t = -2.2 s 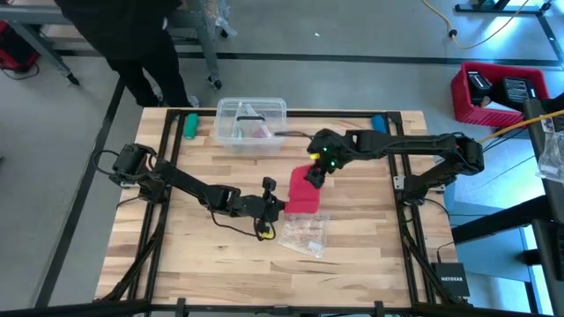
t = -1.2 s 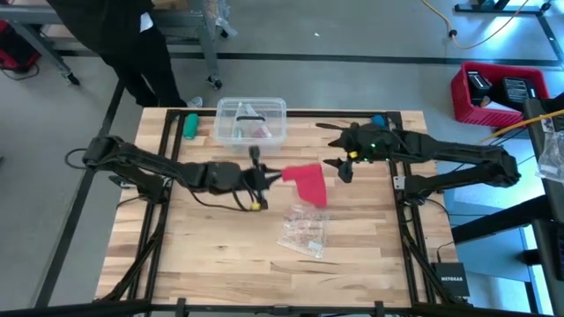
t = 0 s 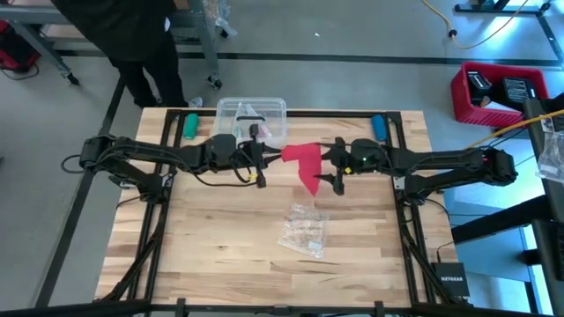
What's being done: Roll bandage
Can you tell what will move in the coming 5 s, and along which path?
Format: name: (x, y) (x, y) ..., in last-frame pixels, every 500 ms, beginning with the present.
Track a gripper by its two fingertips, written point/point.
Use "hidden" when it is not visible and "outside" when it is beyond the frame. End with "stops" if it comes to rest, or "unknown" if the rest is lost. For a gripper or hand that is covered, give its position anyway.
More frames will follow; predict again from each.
red bandage: (306, 165) (305, 167) (303, 170) (301, 166) (298, 150) (292, 143) (292, 136) (279, 136) (274, 139) (297, 146) (295, 159)
robot's left gripper: (286, 154)/(287, 155) (286, 158)/(286, 159) (285, 180)/(285, 181) (283, 186)/(282, 187) (285, 169)/(285, 170) (287, 167)/(287, 167) (288, 157)/(288, 158) (286, 141)/(286, 142) (289, 151)/(289, 152) (290, 189)/(290, 190) (281, 187)/(281, 188)
robot's right gripper: (314, 176)/(315, 160) (313, 165)/(314, 159) (312, 143)/(312, 143) (311, 127)/(311, 127) (295, 121)/(295, 121) (285, 111)/(285, 111) (285, 112)/(285, 112) (279, 126)/(279, 126) (268, 116)/(268, 116) (291, 92)/(291, 92) (297, 119)/(297, 119)

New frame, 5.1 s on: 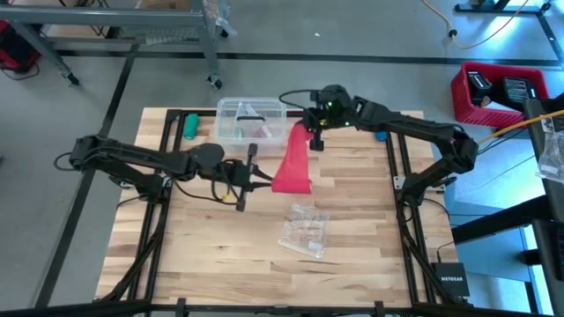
red bandage: (294, 161) (289, 152) (290, 151) (288, 151) (284, 153) (283, 158) stops
robot's left gripper: (278, 185)/(278, 186) (269, 152)/(269, 153) (269, 148)/(270, 149) (270, 147)/(270, 148) (270, 148)/(270, 148) (270, 148)/(270, 149) (270, 148)/(270, 149) (270, 148)/(270, 149) (270, 149)/(270, 150) (258, 149)/(258, 150) (257, 133)/(258, 134)
robot's right gripper: (296, 124)/(296, 124) (296, 142)/(296, 142) (298, 144)/(299, 142) (293, 148)/(294, 135) (310, 156)/(309, 142) (315, 164)/(314, 150) (299, 167)/(301, 153) (287, 167)/(289, 155) (289, 162)/(289, 162) (298, 161)/(298, 161) (298, 171)/(298, 171)

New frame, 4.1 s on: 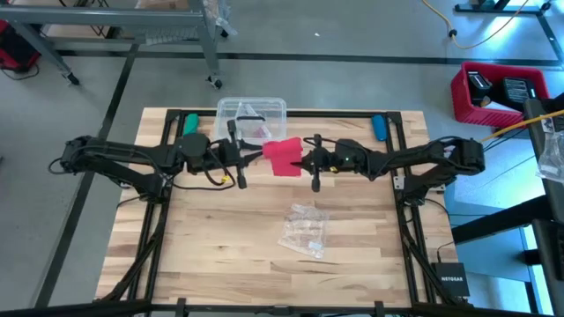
red bandage: (284, 156) (285, 157) (287, 158) (291, 161) (294, 169) (291, 164) (292, 160) (295, 159) (295, 164) (292, 173) (287, 182)
robot's left gripper: (268, 150)/(269, 151) (257, 148)/(257, 149) (260, 132)/(260, 133) (269, 135)/(269, 136) (275, 139)/(275, 140) (280, 154)/(280, 154) (282, 173)/(282, 174) (282, 185)/(282, 186) (280, 193)/(280, 194) (277, 201)/(276, 202) (275, 207)/(275, 207)
robot's right gripper: (291, 163)/(291, 162) (298, 161)/(298, 161) (298, 176)/(298, 176) (303, 190)/(303, 190) (303, 199)/(303, 199) (301, 166)/(301, 166) (293, 138)/(294, 137) (288, 132)/(294, 123) (289, 142)/(296, 133) (284, 151)/(291, 141) (280, 167)/(285, 156)

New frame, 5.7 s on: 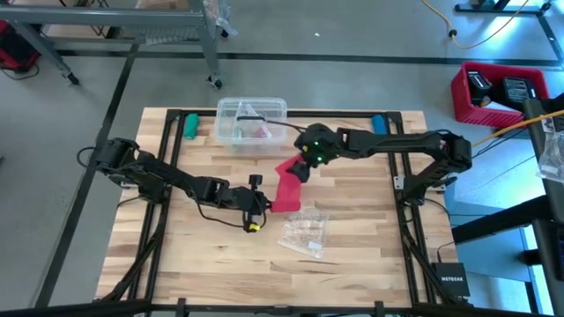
red bandage: (288, 185) (287, 187) (291, 204) (292, 205) (290, 184) (288, 168) (286, 170) (287, 173) (285, 164) stops
clear plastic wrapper: (304, 231) (304, 231) (306, 234) (308, 240) (310, 248) (311, 255) stops
robot's left gripper: (273, 206)/(273, 207) (274, 207)/(274, 208) (274, 208)/(274, 209) (278, 199)/(278, 200) (270, 167)/(270, 168) (270, 168)/(270, 169) (269, 181)/(269, 182) (276, 187)/(275, 188) (276, 180)/(276, 181) (278, 172)/(278, 173) (280, 189)/(280, 190)
robot's right gripper: (287, 171)/(293, 161) (288, 173)/(294, 164) (288, 173)/(293, 163) (327, 176)/(328, 159) (315, 178)/(317, 160) (299, 170)/(301, 156) (296, 147)/(296, 146) (285, 145)/(285, 144) (284, 141)/(284, 141) (287, 154)/(287, 154) (287, 132)/(287, 132)

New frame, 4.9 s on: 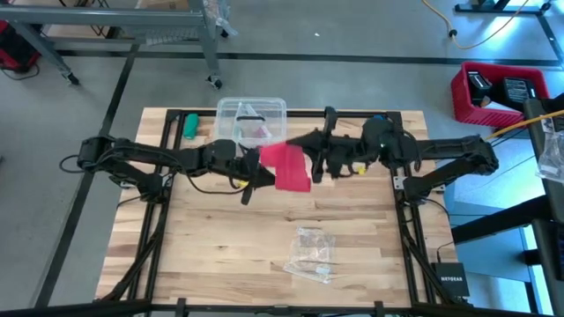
red bandage: (288, 166) (287, 170) (283, 168) (281, 162) (280, 162) (278, 160) (276, 160) stops
robot's left gripper: (280, 183)/(280, 184) (275, 201)/(275, 202) (267, 181)/(266, 182) (264, 162)/(264, 163) stops
robot's right gripper: (286, 140)/(286, 140) (290, 124)/(290, 124) (291, 144)/(291, 144) (289, 157)/(289, 156) (285, 160)/(285, 159) (286, 167)/(285, 159) (314, 171)/(312, 155) (299, 172)/(296, 158) stops

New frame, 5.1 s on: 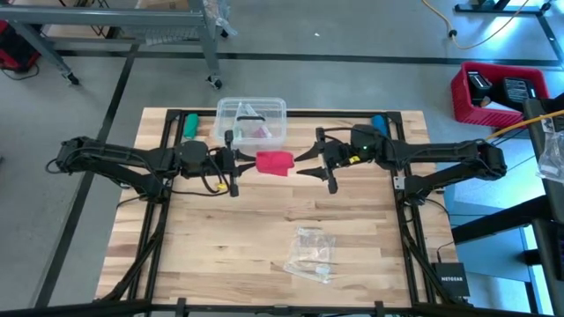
red bandage: (274, 163) (275, 163) (273, 162) (272, 159) (273, 163) (284, 157) (279, 158) (279, 163) stops
robot's left gripper: (262, 161)/(263, 162) (262, 160)/(262, 161) (262, 160)/(262, 161) (262, 161)/(262, 161) (262, 160)/(262, 161) (248, 150)/(249, 160) (271, 158)/(272, 167) (266, 155)/(267, 163) (268, 157)/(269, 163) (270, 151)/(271, 157) (263, 156)/(264, 161)
robot's right gripper: (296, 173)/(294, 162) (298, 170)/(296, 159) (290, 174)/(288, 163) (287, 166)/(286, 156) (287, 168)/(287, 167) (298, 157)/(298, 156) (289, 162)/(289, 161) (289, 168)/(289, 168) (290, 162)/(290, 161) stops

